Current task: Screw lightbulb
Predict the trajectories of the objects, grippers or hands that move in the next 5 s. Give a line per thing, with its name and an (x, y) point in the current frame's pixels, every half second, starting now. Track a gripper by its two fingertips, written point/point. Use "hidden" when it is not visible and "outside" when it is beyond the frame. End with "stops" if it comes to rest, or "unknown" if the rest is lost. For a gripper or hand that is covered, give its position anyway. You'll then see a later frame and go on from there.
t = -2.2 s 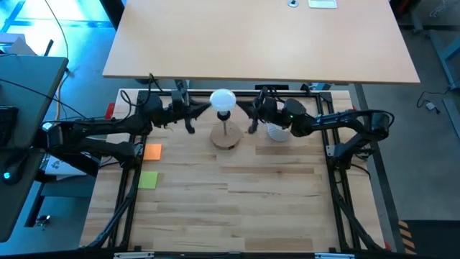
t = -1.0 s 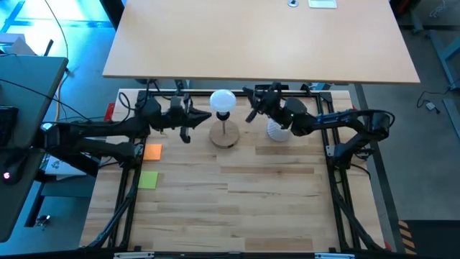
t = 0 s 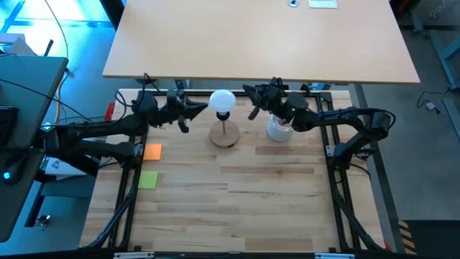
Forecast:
robot's left gripper: (208, 105)/(208, 105) (209, 97)/(209, 97) (209, 106)/(209, 106) (214, 106)/(214, 106) (213, 106)/(213, 106) (217, 116)/(217, 116) (205, 101)/(205, 101) (212, 108)/(212, 108) (203, 96)/(203, 96) (211, 113)/(211, 113) (208, 100)/(208, 100)
robot's right gripper: (243, 87)/(243, 87) (236, 109)/(236, 109) (240, 93)/(240, 93) (238, 98)/(238, 98) (237, 106)/(237, 106) (238, 92)/(238, 92) (237, 97)/(237, 97) (236, 96)/(236, 96) (234, 104)/(234, 104) (240, 88)/(240, 88) (231, 104)/(231, 104)

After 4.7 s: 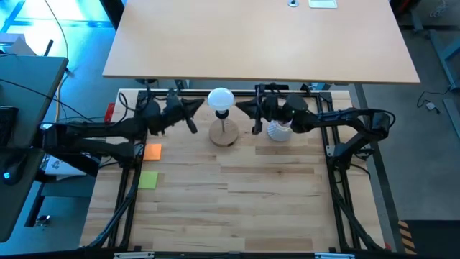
white light bulb: (221, 99) (219, 93) (221, 95) (223, 90) (225, 88) (223, 96) (224, 96) stops
robot's left gripper: (204, 100)/(204, 100) (212, 115)/(212, 115) (200, 90)/(200, 90) (210, 95)/(210, 95) (205, 95)/(205, 95) (208, 85)/(208, 85) (218, 92)/(218, 92) (209, 97)/(209, 97) (217, 100)/(217, 100) (211, 95)/(211, 95) (219, 104)/(219, 104)
robot's right gripper: (236, 103)/(236, 103) (232, 92)/(232, 92) (232, 95)/(232, 95) (234, 91)/(234, 91) (238, 84)/(238, 84) (234, 92)/(234, 92) (235, 91)/(235, 91) (237, 88)/(237, 88) (237, 91)/(237, 91) (242, 90)/(242, 90) (240, 89)/(240, 89)

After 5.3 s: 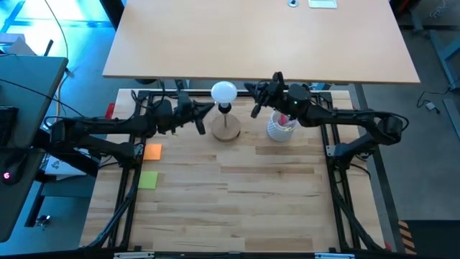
robot's left gripper: (216, 105)/(216, 105) (214, 96)/(214, 96) (210, 101)/(210, 101) (213, 97)/(213, 97) (211, 103)/(211, 103) (216, 99)/(216, 99) (206, 95)/(206, 95) (219, 103)/(219, 103) (208, 91)/(208, 91) (217, 104)/(217, 104) (209, 92)/(209, 92)
robot's right gripper: (245, 84)/(245, 84) (238, 98)/(238, 98) (241, 89)/(241, 89) (237, 96)/(237, 96) (241, 86)/(241, 86) (239, 88)/(239, 88) (239, 100)/(239, 100) (242, 84)/(242, 84) (239, 99)/(239, 99) (237, 84)/(237, 84) (239, 87)/(239, 87)

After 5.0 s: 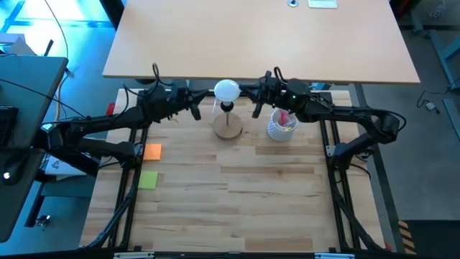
robot's left gripper: (209, 92)/(209, 92) (215, 97)/(215, 97) (211, 92)/(211, 92) (216, 88)/(216, 88) (216, 98)/(216, 98) (215, 93)/(215, 93) (216, 100)/(216, 100) (213, 91)/(213, 91) (216, 104)/(216, 104) (212, 93)/(212, 93) (213, 102)/(213, 102)
robot's right gripper: (239, 87)/(239, 87) (237, 89)/(237, 89) (242, 89)/(242, 89) (237, 95)/(237, 95) (242, 85)/(242, 85) (239, 98)/(239, 98) (242, 85)/(242, 85) (240, 97)/(240, 97) (242, 83)/(242, 83) (238, 95)/(238, 95) (241, 81)/(241, 81)

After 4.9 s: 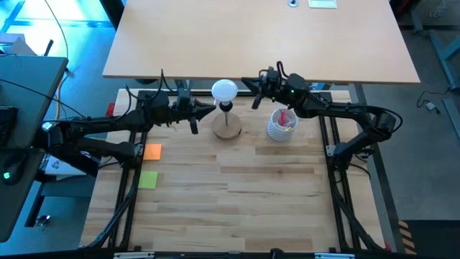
robot's left gripper: (216, 106)/(216, 106) (213, 91)/(213, 91) (217, 104)/(217, 104) (213, 102)/(213, 102) (205, 105)/(205, 105) (206, 111)/(206, 111) (206, 112)/(206, 112) (206, 112)/(206, 112) (206, 112)/(206, 112) (206, 112)/(206, 112) (204, 90)/(204, 90)
robot's right gripper: (241, 80)/(241, 80) (238, 92)/(238, 92) (243, 76)/(243, 76) (239, 98)/(239, 95) (224, 103)/(226, 93) (219, 102)/(220, 97) (220, 98)/(220, 92) (220, 107)/(219, 101) (220, 107)/(220, 99) (223, 105)/(223, 93) (234, 96)/(238, 85)

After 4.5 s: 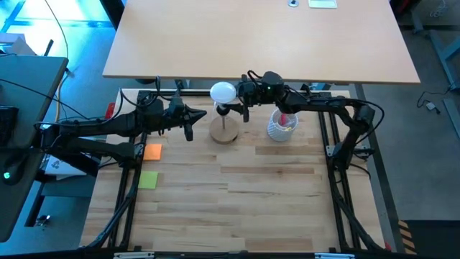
white light bulb: (223, 93) (222, 95) (222, 96) (222, 95) (222, 94) (222, 94) (222, 95) (221, 95) (226, 102) (239, 125) (251, 143)
robot's left gripper: (206, 112)/(206, 112) (204, 90)/(204, 90) (210, 91)/(210, 91) (210, 93)/(210, 93) (203, 95)/(203, 95) (210, 99)/(210, 99) (207, 93)/(207, 93) (213, 107)/(213, 107) (212, 99)/(212, 99) (214, 110)/(214, 110) (222, 131)/(222, 131)
robot's right gripper: (223, 105)/(223, 93) (234, 96)/(238, 85) (239, 96)/(240, 93) (235, 98)/(235, 98) (241, 85)/(241, 85) (238, 93)/(238, 93) (238, 98)/(238, 98) (241, 82)/(241, 82) (235, 91)/(235, 91) (239, 93)/(239, 93) (254, 137)/(254, 137)

